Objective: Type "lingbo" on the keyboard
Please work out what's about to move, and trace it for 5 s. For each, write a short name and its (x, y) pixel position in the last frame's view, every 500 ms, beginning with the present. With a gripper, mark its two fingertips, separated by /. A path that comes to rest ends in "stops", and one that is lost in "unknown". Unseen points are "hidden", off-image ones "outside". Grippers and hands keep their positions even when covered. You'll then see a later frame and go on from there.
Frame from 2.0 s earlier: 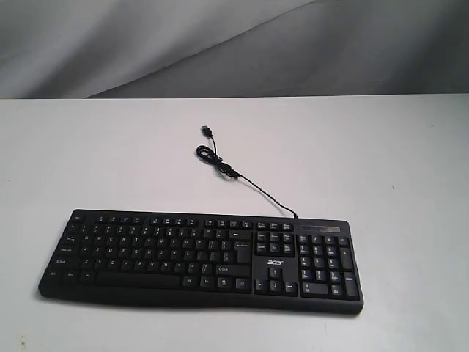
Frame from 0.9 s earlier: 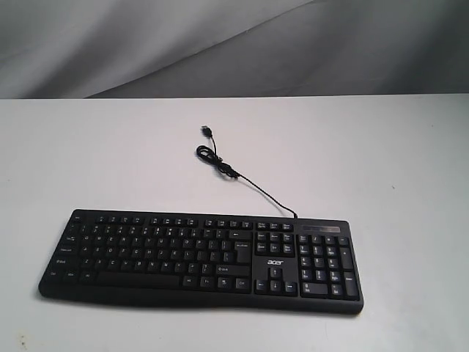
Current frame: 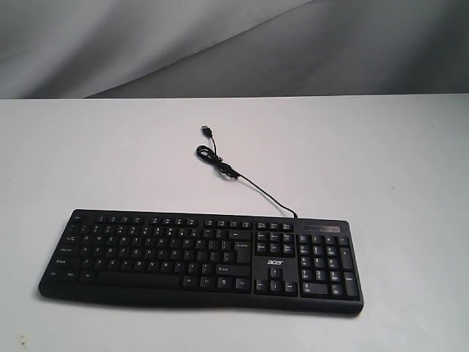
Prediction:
robot's right gripper: outside (430, 20)/(430, 20) (188, 184)/(188, 184) (182, 169)/(182, 169) (179, 159)/(179, 159) (167, 234)/(167, 234) (178, 243)/(178, 243) (180, 250)/(180, 250) (182, 255)/(182, 255) (183, 256)/(183, 256) (181, 248)/(181, 248)

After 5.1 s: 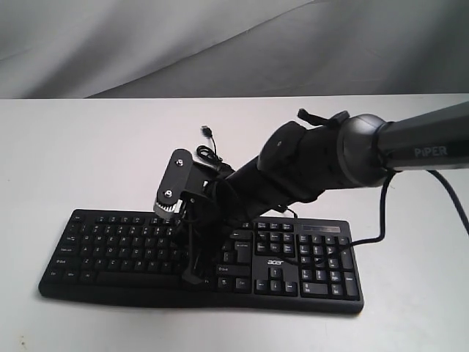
robot's right gripper: (177, 242)/(177, 242) (164, 240)/(164, 240) (167, 241)/(167, 241) (164, 238)/(164, 238) (143, 261)/(143, 261) (146, 264)/(146, 264) (147, 266)/(147, 266) (134, 241)/(134, 241) (130, 247)/(130, 247) (132, 252)/(132, 252) (126, 251)/(126, 251)

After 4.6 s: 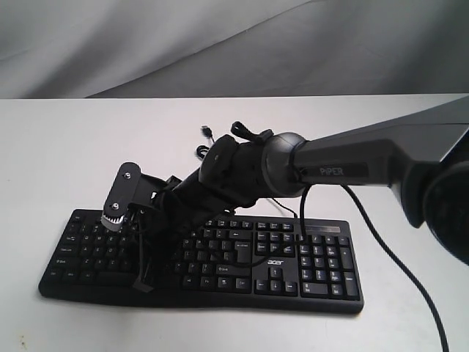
robot's right gripper: (132, 251)/(132, 251) (128, 254)/(128, 254) (131, 261)/(131, 261) (141, 247)/(141, 247) (172, 236)/(172, 236) (177, 239)/(177, 239) (181, 243)/(181, 243) (182, 244)/(182, 244) (172, 215)/(172, 215) (238, 24)/(238, 24) (427, 4)/(427, 4)

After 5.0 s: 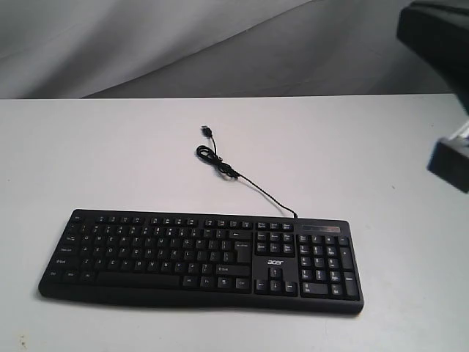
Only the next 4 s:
robot's right gripper: (413, 13)/(413, 13) outside outside outside outside outside stops

